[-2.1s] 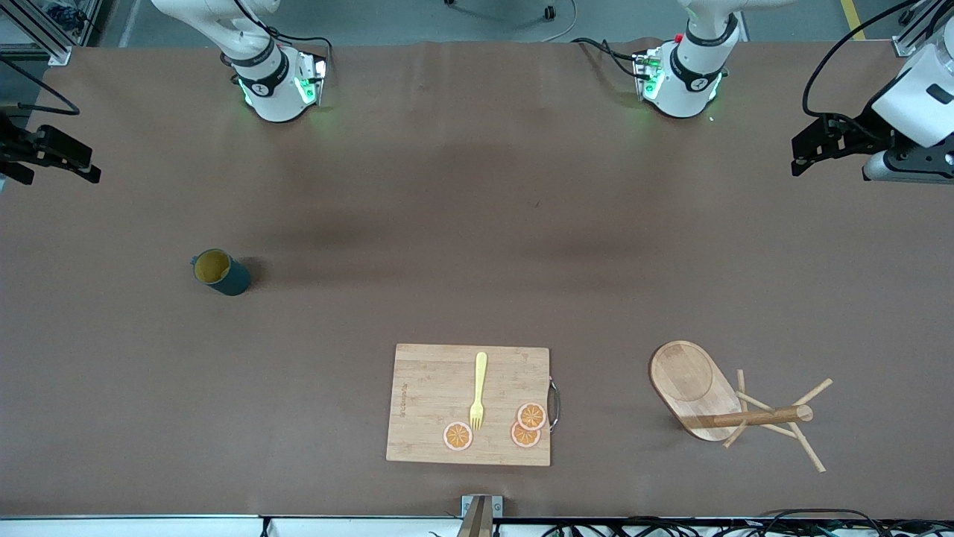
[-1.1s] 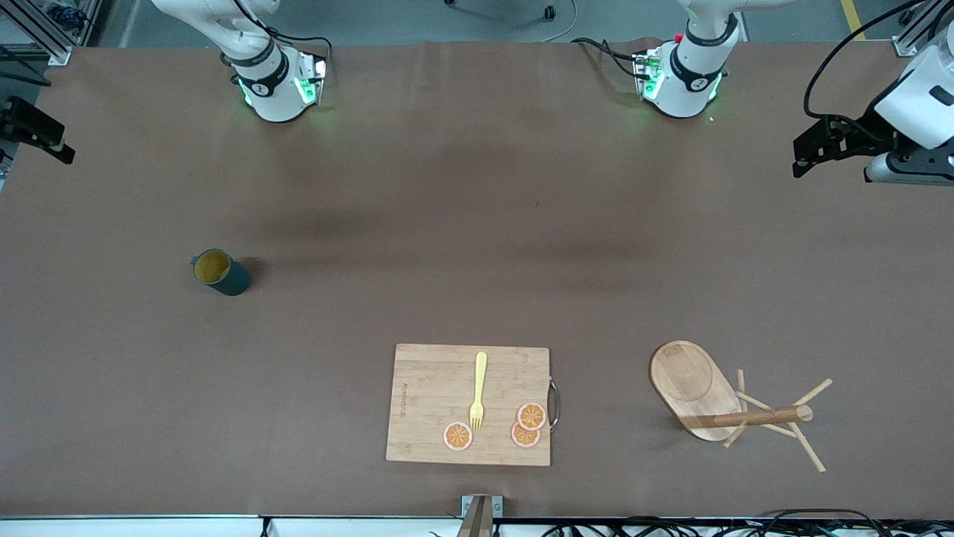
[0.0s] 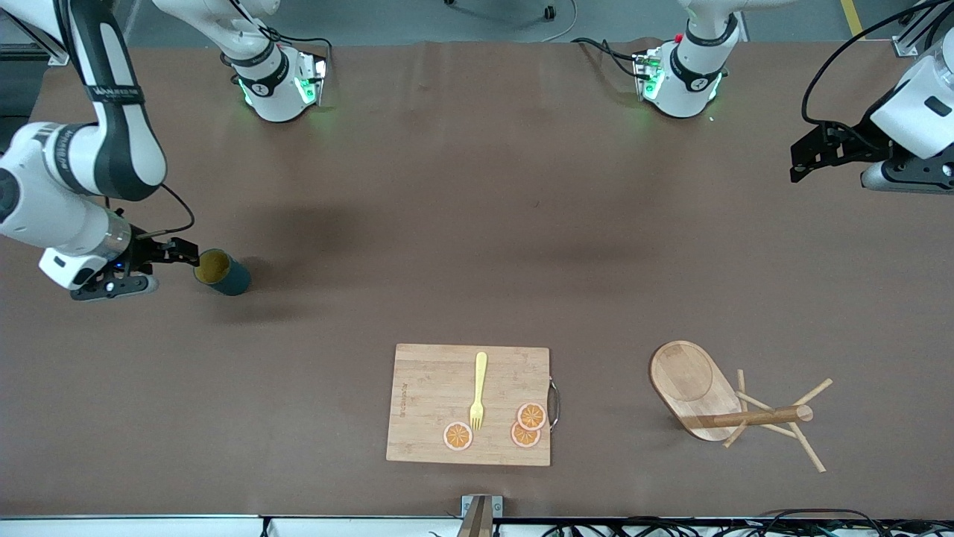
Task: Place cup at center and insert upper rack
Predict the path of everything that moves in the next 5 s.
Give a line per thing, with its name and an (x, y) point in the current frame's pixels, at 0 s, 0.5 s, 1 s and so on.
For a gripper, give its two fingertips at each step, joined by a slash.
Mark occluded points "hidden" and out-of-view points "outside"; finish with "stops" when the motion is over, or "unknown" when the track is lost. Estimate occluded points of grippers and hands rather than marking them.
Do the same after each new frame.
dark teal mug: (221, 272) (221, 272) (221, 271) (226, 270) (269, 255) (371, 242) (437, 247) (468, 260) (474, 265) stops
robot's left gripper: (795, 178)/(860, 182) (791, 177)/(856, 182) (790, 179)/(855, 183) (791, 179)/(855, 183) (792, 179)/(856, 183) (792, 179)/(856, 183) (790, 180)/(854, 185) (788, 182)/(852, 187) (785, 187)/(848, 192) (777, 189)/(840, 196) (709, 202)/(769, 204)
robot's right gripper: (151, 269)/(195, 262) (171, 269)/(212, 261) (186, 276)/(218, 268) (202, 271)/(204, 270) (244, 254)/(246, 254) (352, 234)/(354, 235) (424, 236)/(426, 236) (455, 253)/(457, 254) (448, 253)/(463, 258) (341, 235)/(389, 241) (151, 239)/(204, 231)

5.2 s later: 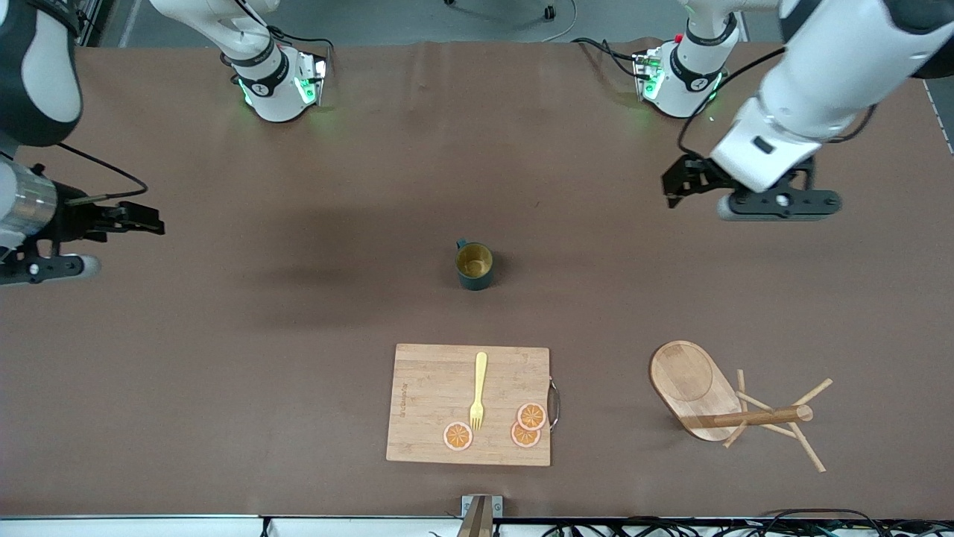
dark teal mug: (474, 265) (474, 265) (474, 265) (474, 265) (474, 265) (474, 265) (471, 267) (466, 271) (469, 261) (514, 274) (594, 319)
robot's left gripper: (668, 202)/(726, 202) (553, 204)/(607, 194) (487, 208)/(532, 193) (452, 214)/(491, 198) (440, 234)/(473, 220) (452, 251)/(478, 240) (457, 253)/(471, 247) (458, 253)/(466, 250) (451, 243)/(459, 238) (493, 251)/(501, 244) (601, 302)/(606, 293)
robot's right gripper: (105, 235)/(158, 228) (44, 223)/(104, 218) (32, 217)/(93, 213) (42, 206)/(102, 202) (42, 176)/(101, 172) (41, 173)/(101, 168) (40, 174)/(100, 169) (41, 174)/(101, 170) (44, 173)/(103, 169) (44, 165)/(104, 162) (43, 162)/(102, 159)

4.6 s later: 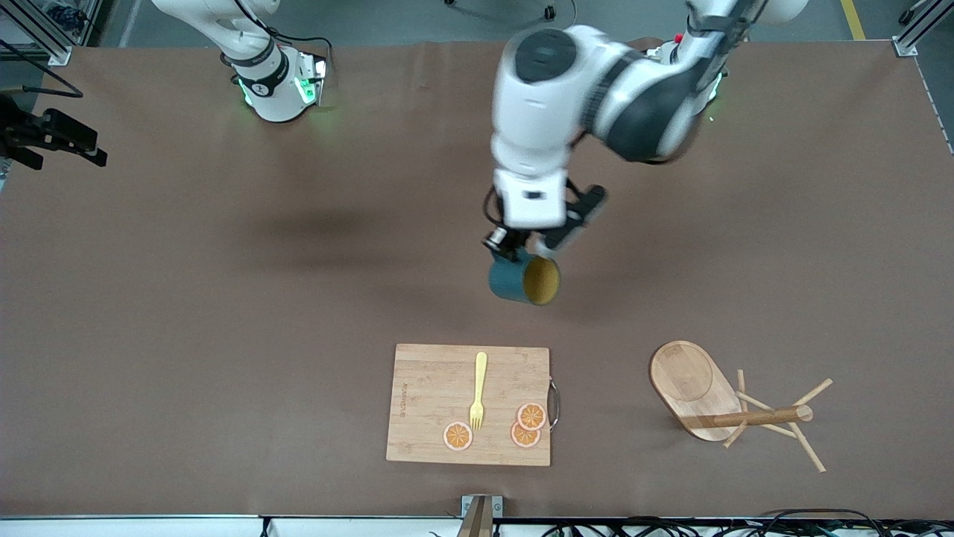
dark teal mug: (523, 277) (610, 328) (659, 367) (684, 387) (707, 393) (718, 400) (726, 402) (733, 402) stops
robot's left gripper: (509, 257)/(517, 250) (618, 314)/(622, 304) (679, 360)/(679, 349) (707, 379)/(704, 367) (733, 383)/(729, 371) (742, 391)/(737, 379) (752, 393)/(748, 382) (759, 392)/(754, 381) (760, 395)/(752, 376) (782, 402)/(763, 356) (765, 360)/(769, 323)
robot's right gripper: (43, 164)/(103, 161) (42, 162)/(102, 159) (42, 164)/(102, 161) (43, 165)/(103, 162) (41, 167)/(101, 164) (45, 158)/(104, 154) (41, 138)/(103, 133) (33, 140)/(95, 137) (27, 145)/(89, 142) (32, 148)/(94, 145) (35, 148)/(97, 145)

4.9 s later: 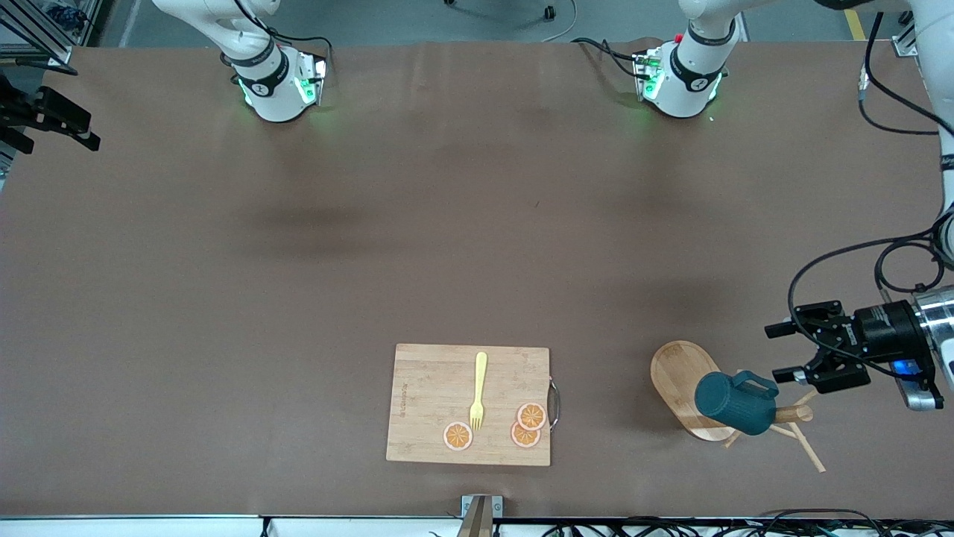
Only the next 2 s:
robot's left gripper: (776, 376)/(768, 334) (735, 297)/(771, 274) (743, 225)/(801, 216) (758, 187)/(820, 183) (781, 168)/(843, 171)

